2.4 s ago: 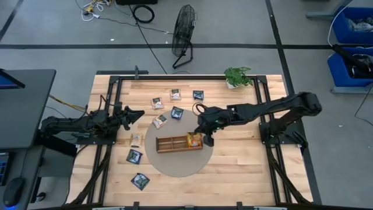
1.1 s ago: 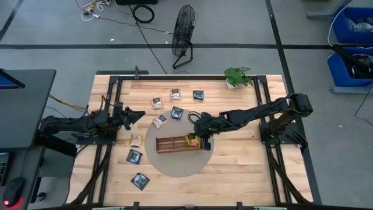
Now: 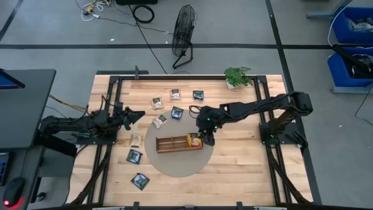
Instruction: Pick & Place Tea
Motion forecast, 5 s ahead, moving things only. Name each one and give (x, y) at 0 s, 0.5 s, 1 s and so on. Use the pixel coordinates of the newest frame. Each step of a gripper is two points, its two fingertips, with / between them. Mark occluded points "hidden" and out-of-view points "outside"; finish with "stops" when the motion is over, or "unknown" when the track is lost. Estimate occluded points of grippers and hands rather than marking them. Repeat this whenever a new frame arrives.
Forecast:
robot's right gripper: (199, 138)/(199, 132) (197, 135)/(198, 132) (195, 137)/(197, 133) (197, 135)/(197, 135) (196, 132)/(196, 132) (196, 135)/(196, 135) (200, 139)/(200, 139) (201, 139)/(201, 136) (192, 127)/(194, 122) (196, 102)/(198, 97) (201, 103)/(202, 97)

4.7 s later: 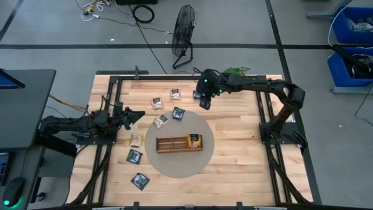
dark blue tea packet: (198, 94) (198, 94) hidden hidden (192, 96) (187, 102) (182, 112) (179, 115) (179, 117) (182, 119) (182, 120)
robot's left gripper: (145, 112)/(145, 113) (145, 112)/(145, 113) (145, 112)/(145, 113) (145, 111)/(145, 112) (144, 109)/(144, 109) (143, 107)/(143, 106) (148, 111)/(147, 108) (159, 112)/(160, 110) (175, 116)/(177, 115) (178, 121)/(180, 120) (178, 122)/(178, 122)
robot's right gripper: (199, 99)/(201, 94) (202, 103)/(203, 97) (202, 101)/(202, 96) (201, 100)/(201, 100) (199, 99)/(199, 99) (195, 106)/(195, 106) (190, 115)/(190, 115) (187, 114)/(187, 114) (187, 118)/(187, 118) (189, 118)/(189, 118) (191, 125)/(190, 123)

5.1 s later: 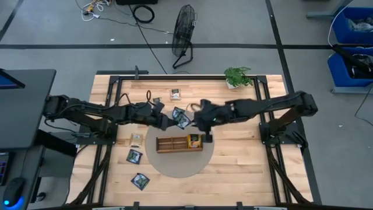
dark blue tea packet: (182, 121) (182, 130) (182, 131) (182, 133) (183, 132) (182, 127) (177, 124) (177, 134) (177, 138) stops
robot's left gripper: (178, 123)/(178, 123) (178, 131)/(178, 131) (178, 131)/(178, 131) (177, 133)/(177, 133) (177, 132)/(177, 133) (176, 124)/(176, 125) (156, 109)/(155, 111) (143, 104)/(143, 106) stops
robot's right gripper: (192, 125)/(192, 122) (188, 120)/(189, 115) (182, 123)/(184, 119) (180, 127)/(181, 124) (180, 128)/(180, 128) (185, 117)/(185, 117) (178, 121)/(178, 121) (182, 134)/(182, 134) (179, 138)/(179, 138) (181, 134)/(181, 134) (182, 135)/(182, 135)

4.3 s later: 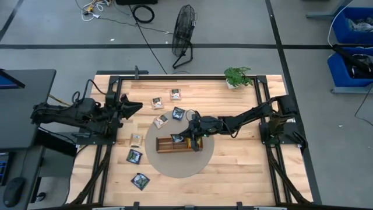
robot's right gripper: (179, 135)/(179, 135) (181, 134)/(181, 134) (181, 137)/(181, 133) (177, 119)/(178, 114) (183, 103)/(186, 102) (181, 108)/(185, 106) (178, 106)/(184, 103) (180, 108)/(186, 104) (179, 111)/(185, 107) (178, 118)/(183, 114) (180, 117)/(182, 115)

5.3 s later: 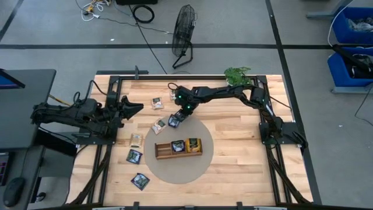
dark blue tea packet: (174, 121) (172, 121) (171, 122) (171, 122) (172, 121) (172, 120) (173, 114) (172, 109) (171, 116) stops
robot's left gripper: (144, 105)/(144, 107) (144, 105)/(144, 107) (144, 106)/(144, 107) (144, 106)/(144, 107) (144, 106)/(144, 107) (144, 106)/(144, 107) (144, 105)/(144, 107) (147, 102)/(147, 102) (160, 112)/(162, 112) (169, 117)/(171, 118) (170, 119)/(170, 119)
robot's right gripper: (180, 118)/(181, 118) (175, 115)/(176, 114) (171, 118)/(173, 113) (174, 123)/(176, 116) (175, 122)/(177, 114) (176, 120)/(177, 118) (177, 112)/(177, 112) (176, 104)/(176, 104) (176, 112)/(176, 112) (177, 113)/(177, 113) (174, 110)/(174, 110)

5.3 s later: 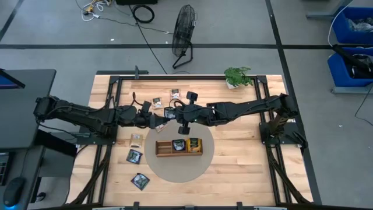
dark blue tea packet: (170, 113) (171, 116) (171, 119) (171, 120) (171, 120) (171, 120) (174, 114) (178, 119) (176, 130) (176, 140) (178, 143)
robot's left gripper: (170, 119)/(170, 119) (170, 122)/(170, 122) (169, 126)/(169, 126) (170, 126)/(170, 126) (170, 125)/(170, 126) (170, 125)/(170, 125) (169, 124)/(170, 125) (161, 115)/(162, 117) (149, 100)/(149, 102) (147, 98)/(147, 100) (147, 98)/(147, 100)
robot's right gripper: (175, 110)/(175, 110) (177, 109)/(177, 109) (179, 111)/(180, 105) (177, 114)/(178, 109) (173, 118)/(174, 114) (172, 114)/(172, 113) (175, 110)/(175, 110) (181, 115)/(181, 115) (175, 127)/(175, 127) (174, 140)/(174, 140) (179, 143)/(179, 143)

